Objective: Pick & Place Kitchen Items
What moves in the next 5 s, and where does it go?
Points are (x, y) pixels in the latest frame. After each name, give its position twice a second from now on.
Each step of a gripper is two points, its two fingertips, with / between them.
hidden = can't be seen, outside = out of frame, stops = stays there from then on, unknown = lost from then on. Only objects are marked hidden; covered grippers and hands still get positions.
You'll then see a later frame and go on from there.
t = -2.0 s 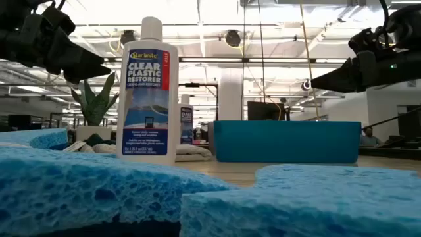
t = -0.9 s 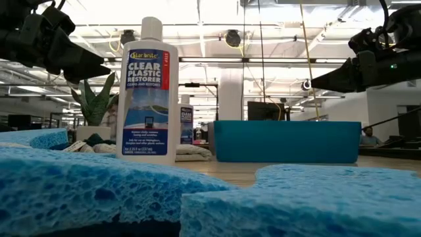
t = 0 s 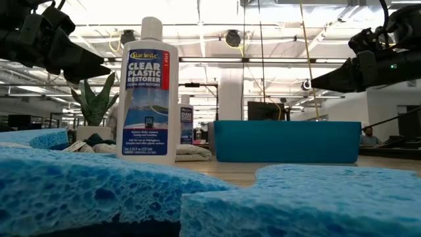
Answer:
robot's left gripper: (111, 71)/(104, 61) (111, 71)/(104, 61) (111, 71)/(104, 61) (111, 71)/(104, 61) (111, 71)/(104, 61) (111, 70)/(104, 61) (110, 69)/(113, 63) (112, 70)/(121, 64) (118, 103)/(130, 101) (132, 111)/(142, 112) (143, 119)/(154, 119)

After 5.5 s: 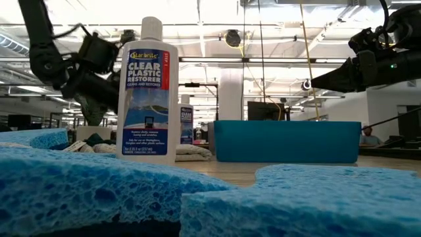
white plastic restorer bottle: hidden hidden (160, 36) (184, 34) (210, 60) (210, 68) (210, 69) (207, 74) (212, 85) (218, 97) (223, 108)
white plastic restorer bottle: hidden hidden (178, 120) (200, 149) stops
teal plastic bin: (287, 142) (287, 142) (287, 142) (311, 142) stops
robot's left gripper: (149, 112)/(152, 112) (142, 76)/(145, 75) (169, 35)/(172, 33) (195, 39)/(196, 36) (221, 60)/(221, 57) (220, 67)/(220, 65) (217, 69)/(220, 68) (213, 74)/(215, 74) (212, 75)/(215, 75) (205, 82)/(217, 80) (204, 81)/(218, 79)
robot's right gripper: (317, 91)/(316, 93) (317, 91)/(316, 93) (317, 91)/(316, 93) (317, 93)/(316, 90) (313, 66)/(314, 76) (298, 43)/(302, 51) (239, 38)/(243, 46) (208, 40)/(214, 49) (208, 46)/(211, 49) (220, 35)/(222, 37) (223, 80)/(226, 81)

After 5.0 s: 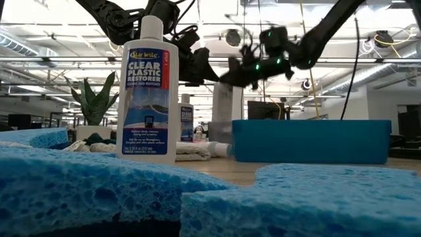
white plastic restorer bottle: (223, 108) (223, 117) (222, 124) stops
white plastic restorer bottle: (200, 149) (200, 149) (200, 149) (200, 149) (200, 149) (201, 148) (203, 137) (201, 103) (206, 80) (211, 74) (205, 62)
robot's left gripper: (204, 81)/(218, 79) (204, 81)/(218, 79) (200, 91)/(209, 93) (191, 112)/(188, 110) (187, 143)/(174, 155) (186, 147)/(174, 158) (172, 144)/(169, 147) (182, 108)/(181, 108) (200, 87)/(200, 86) (205, 84)/(205, 83) (203, 85)/(203, 85)
robot's right gripper: (223, 80)/(226, 81) (222, 97)/(224, 97) (219, 90)/(228, 92) (233, 59)/(241, 63) (241, 61)/(248, 65) (242, 66)/(249, 70) (242, 67)/(249, 70) (242, 66)/(248, 70) (237, 53)/(239, 60) (218, 42)/(220, 50) (217, 42)/(219, 47)

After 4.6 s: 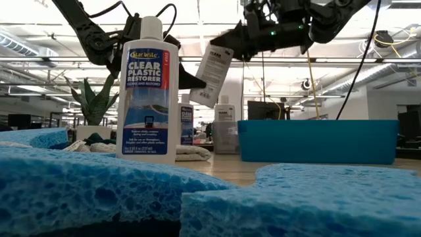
white plastic restorer bottle: (212, 72) (204, 60) (195, 47) (196, 57) (203, 64) (211, 69) (213, 76) (214, 77) (227, 82) (241, 92) (246, 107)
robot's left gripper: (205, 85)/(205, 84) (202, 85)/(202, 84) (193, 63)/(192, 60) (193, 68)/(193, 66) (206, 79)/(206, 77) (210, 84)/(210, 82) (209, 90)/(209, 88) (210, 91)/(210, 89) (202, 83)/(208, 80) stops
robot's right gripper: (216, 40)/(219, 47) (219, 40)/(221, 45) (245, 53)/(247, 57) (251, 57)/(252, 60) (250, 42)/(252, 48) (224, 35)/(225, 45) (218, 40)/(219, 47) (219, 45)/(219, 48) (225, 38)/(226, 41) (242, 68)/(244, 69) (245, 80)/(248, 80)

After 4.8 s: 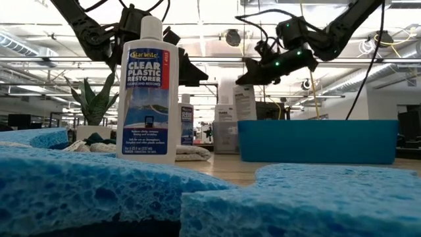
white plastic restorer bottle: (245, 107) (247, 107) (247, 109) (243, 121) (244, 123) stops
robot's left gripper: (199, 81)/(208, 77) (199, 82)/(208, 77) (199, 85)/(207, 80) (198, 88)/(206, 83) (198, 88)/(206, 84) (193, 86)/(203, 82) (168, 106)/(180, 103) (176, 131)/(190, 132) (181, 135)/(196, 136) (187, 131)/(195, 131) (181, 116)/(186, 116)
robot's right gripper: (243, 79)/(245, 80) (245, 80)/(248, 80) (247, 83)/(250, 84) (243, 94)/(247, 95) (241, 95)/(248, 96) (242, 85)/(251, 85) (249, 64)/(257, 64) stops

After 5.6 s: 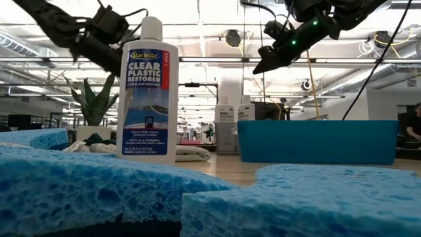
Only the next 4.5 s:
white plastic restorer bottle: hidden hidden (165, 74) (168, 67) (171, 62) (174, 63) (178, 63) (184, 65) (204, 68) (209, 69)
robot's left gripper: (160, 91)/(162, 90) (163, 88)/(164, 86) (165, 83)/(165, 80) (169, 77)/(168, 73) (173, 69)/(172, 65) (172, 72)/(172, 68) (171, 77)/(172, 74) (188, 77)/(188, 75) (208, 84)/(209, 82) (209, 83)/(212, 82)
robot's right gripper: (258, 68)/(263, 67) (261, 72)/(267, 71) (256, 72)/(261, 73) (249, 60)/(248, 66) (249, 54)/(247, 61) (260, 73)/(257, 81) (245, 56)/(245, 61) (241, 32)/(241, 38) (241, 18)/(240, 30) (229, 21)/(230, 33)

